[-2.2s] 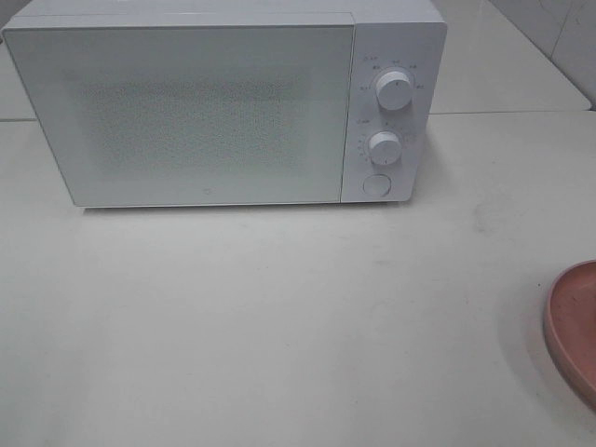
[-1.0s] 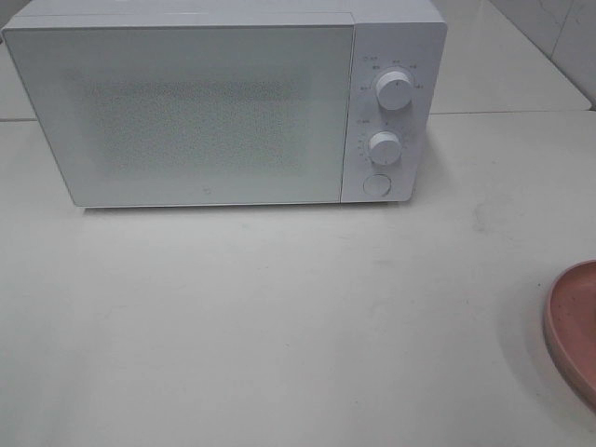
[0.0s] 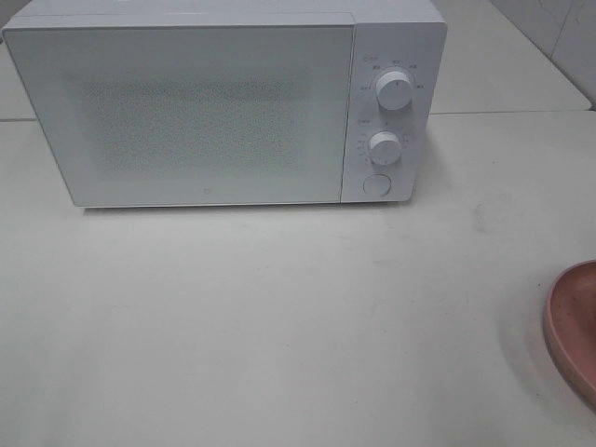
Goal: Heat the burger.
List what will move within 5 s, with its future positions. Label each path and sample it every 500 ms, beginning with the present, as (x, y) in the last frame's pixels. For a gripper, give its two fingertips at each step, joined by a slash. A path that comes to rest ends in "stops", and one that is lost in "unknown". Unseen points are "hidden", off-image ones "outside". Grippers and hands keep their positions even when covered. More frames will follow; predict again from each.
black robot gripper: outside outside (537, 121)/(543, 113) (518, 124)/(526, 113) (478, 148)/(486, 138) (440, 184)/(448, 176) (420, 209)/(429, 204) (413, 203)/(421, 199) (420, 199)/(428, 194) (422, 205)/(428, 198) (416, 218)/(420, 211)

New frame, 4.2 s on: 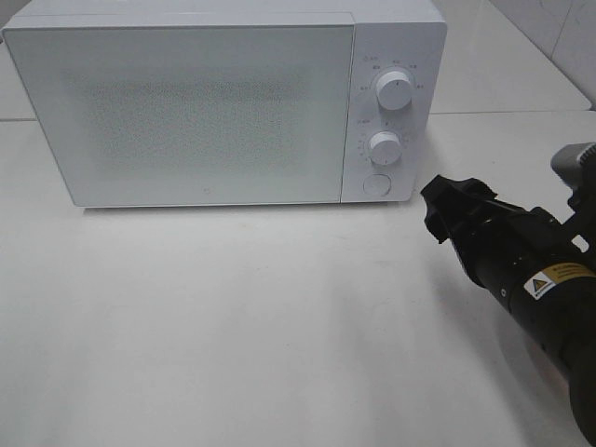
white microwave door: (190, 114) (190, 114) (190, 114) (190, 114) (190, 114) (190, 114) (190, 114) (190, 114) (190, 114) (174, 133) (136, 177)
black robot gripper: (426, 197)/(433, 191) (420, 210)/(425, 203) (413, 224)/(417, 216) (403, 225)/(405, 217) (386, 208)/(387, 199) (374, 196)/(376, 187) (373, 192)/(375, 184) (374, 190)/(375, 182) stops

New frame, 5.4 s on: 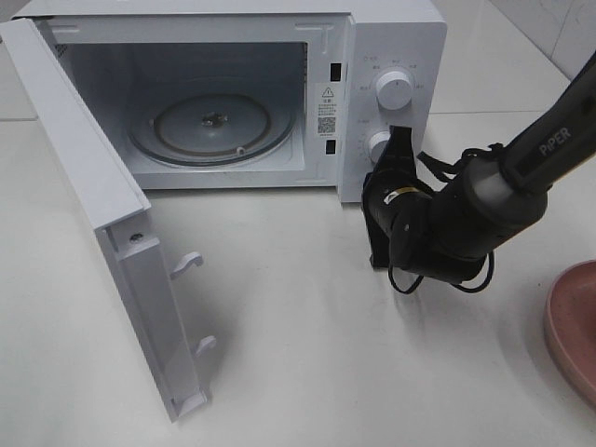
black robot gripper: (372, 186)/(373, 178) (370, 190)/(372, 182) (360, 202)/(364, 194) (364, 230)/(373, 223) (398, 275)/(414, 268) (433, 321)/(466, 311) (488, 338)/(551, 315) (516, 343)/(588, 314) (520, 354)/(594, 326) (521, 360)/(593, 337) (544, 356)/(575, 345)

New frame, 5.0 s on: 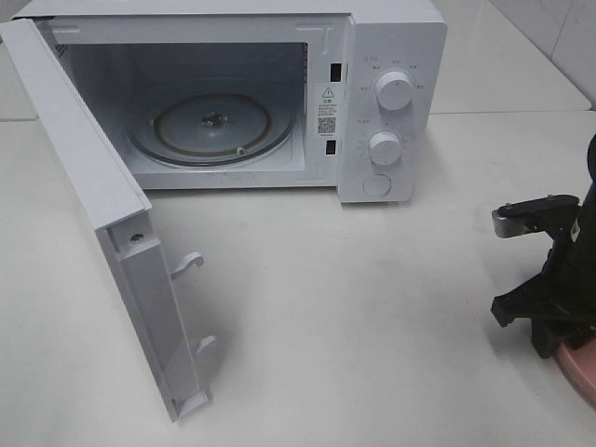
pink plate: (594, 337) (594, 331) (594, 317) hidden hidden (594, 284) (594, 276) (578, 267) (530, 260) (481, 253) (452, 248)
burger: hidden hidden hidden hidden hidden hidden hidden (573, 223) (521, 222) (462, 215) (424, 210)
black robot gripper: (544, 356)/(575, 345) (562, 361)/(577, 349) (576, 356)/(587, 345) (584, 346)/(593, 336) (594, 342)/(594, 331) (594, 327)/(594, 316) (583, 315)/(585, 304) (560, 308)/(564, 297) (526, 307)/(529, 296) (495, 306)/(497, 295) (477, 302)/(480, 291)

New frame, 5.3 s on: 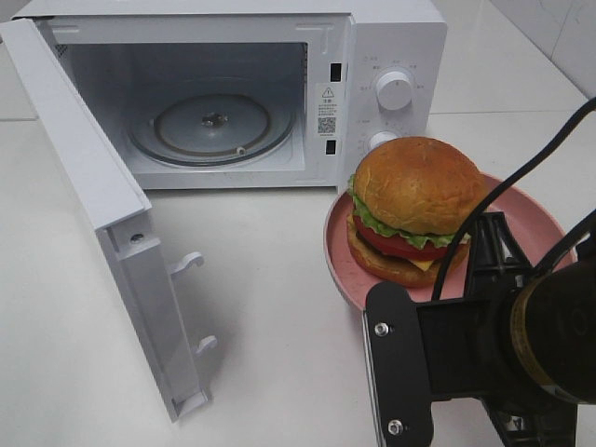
pink plate: (445, 247) (424, 240) (407, 238) (402, 223) (397, 215) (353, 198) (306, 191) (276, 186) (248, 173) (222, 152) (216, 128)
burger: (416, 210) (388, 207) (371, 204) (372, 186) (367, 179) (326, 163) (282, 160) (253, 157) (227, 146) (199, 127) (191, 102)
black robot gripper: (473, 301)/(476, 290) (466, 289)/(469, 277) (461, 275)/(466, 264) (465, 250)/(469, 238) (462, 241)/(466, 230) (414, 225)/(419, 214) (354, 215)/(359, 204) (317, 208)/(322, 196) (287, 193)/(292, 182) (258, 173)/(262, 162) (244, 152)/(247, 142)

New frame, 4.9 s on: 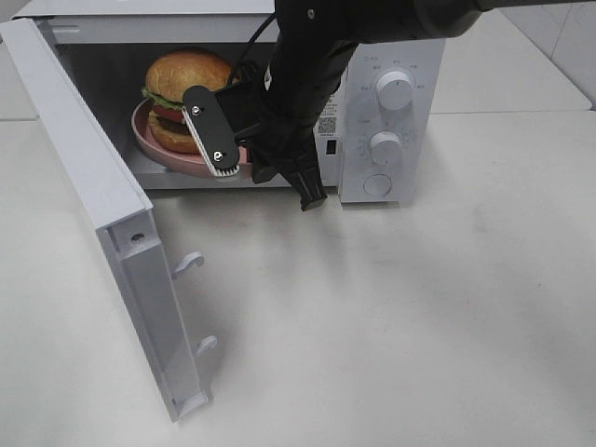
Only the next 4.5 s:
burger: (189, 102) (197, 100) stops
black robot gripper: (243, 152)/(247, 142) (246, 151)/(249, 142) (245, 152)/(248, 142) (238, 157)/(241, 141) (240, 168)/(243, 132) (259, 179)/(262, 116) (298, 189)/(303, 122) (343, 200)/(350, 130) (412, 213)/(427, 151) (480, 226)/(503, 173)

